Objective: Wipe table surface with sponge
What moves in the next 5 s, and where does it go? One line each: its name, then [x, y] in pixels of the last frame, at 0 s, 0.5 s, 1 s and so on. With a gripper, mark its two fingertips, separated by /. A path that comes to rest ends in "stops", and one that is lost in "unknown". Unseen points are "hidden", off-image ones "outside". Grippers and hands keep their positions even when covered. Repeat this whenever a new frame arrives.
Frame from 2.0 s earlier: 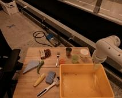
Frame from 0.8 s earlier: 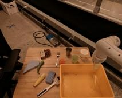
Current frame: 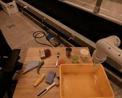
robot's right gripper: [95, 69]/[92, 58] [94, 69]/[91, 57] [84, 66]/[79, 55] [78, 68]/[71, 57] [75, 67]/[68, 57] [63, 67]/[54, 59] [57, 68]/[48, 61] [56, 69]/[46, 63] [55, 73]/[45, 67] [55, 74]/[45, 68] [55, 76]/[46, 71]

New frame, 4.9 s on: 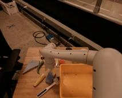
blue sponge: [50, 78] [50, 78] [50, 77] [49, 77] [48, 77] [50, 77] [51, 76] [52, 72] [49, 76] [50, 77] [52, 72]
robot's right gripper: [54, 75]/[45, 71] [56, 77]/[47, 73] [56, 78]/[48, 73] [55, 78]/[47, 73] [55, 78]/[47, 74] [52, 76]/[51, 75] [55, 74]/[54, 74] [55, 71]/[54, 71] [51, 73]/[50, 73] [53, 77]/[53, 76] [55, 71]/[54, 70]

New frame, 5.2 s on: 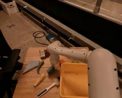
blue sponge: [51, 70] [48, 73] [47, 77] [50, 74] [52, 70] [47, 72] [44, 77] [50, 77] [51, 72] [46, 73] [44, 79]
yellow corn cob: [40, 80] [38, 81] [35, 83] [35, 84] [34, 84] [34, 84] [33, 85] stops
robot's right gripper: [54, 69]/[54, 68] [51, 72]/[51, 71] [49, 76]/[49, 76] [55, 74]/[55, 74] [55, 69]/[55, 68] [50, 70]/[49, 70] [47, 75]/[46, 75] [53, 77]/[53, 76] [54, 70]/[54, 70] [49, 71]/[48, 71] [48, 77]/[47, 76]

